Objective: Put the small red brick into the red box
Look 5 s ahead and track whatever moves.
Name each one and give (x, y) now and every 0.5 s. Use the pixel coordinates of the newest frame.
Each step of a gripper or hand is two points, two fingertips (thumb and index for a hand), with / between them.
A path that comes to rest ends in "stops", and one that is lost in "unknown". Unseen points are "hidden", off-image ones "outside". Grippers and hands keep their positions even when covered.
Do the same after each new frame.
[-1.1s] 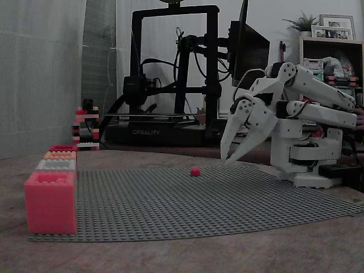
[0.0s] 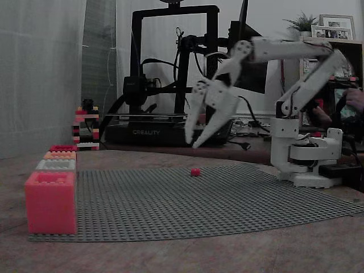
small red brick: (195, 172) (195, 172) (195, 172) (195, 172) (185, 167) (173, 161) (154, 153) (111, 144) (68, 135) hidden hidden
human hand on the left: (314, 110)/(312, 117) (316, 113)/(312, 116) (318, 114)/(314, 117) (317, 115)/(313, 118) (311, 113)/(308, 116) (305, 110)/(302, 113) (300, 107)/(297, 111) outside outside outside outside
human hand on the right: (348, 91)/(345, 97) (341, 86)/(338, 93) (340, 86)/(337, 92) (339, 85)/(336, 91) (336, 84)/(333, 90) (334, 84)/(331, 90) (331, 84)/(328, 90) (327, 87)/(323, 92) (322, 89)/(317, 95) (327, 86)/(322, 92) (331, 83)/(327, 89)
gripper: (193, 146)/(192, 145) (197, 161)/(183, 158) (207, 163)/(193, 162) (204, 168)/(190, 166) (203, 172)/(189, 171) (202, 175)/(195, 174) (152, 153)/(147, 151) (87, 134)/(83, 130) (69, 142)/(65, 138) (63, 143)/(59, 138) (63, 144)/(57, 136)

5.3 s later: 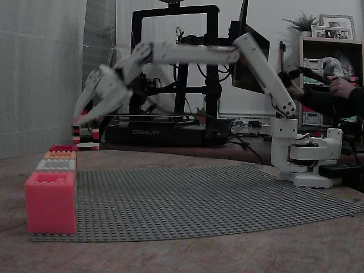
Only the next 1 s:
human hand on the right: (334, 81)/(330, 87) (348, 96)/(347, 103) (357, 105)/(357, 112)
gripper: (74, 124)/(74, 123) (174, 132)/(174, 132) (222, 159)/(222, 159)

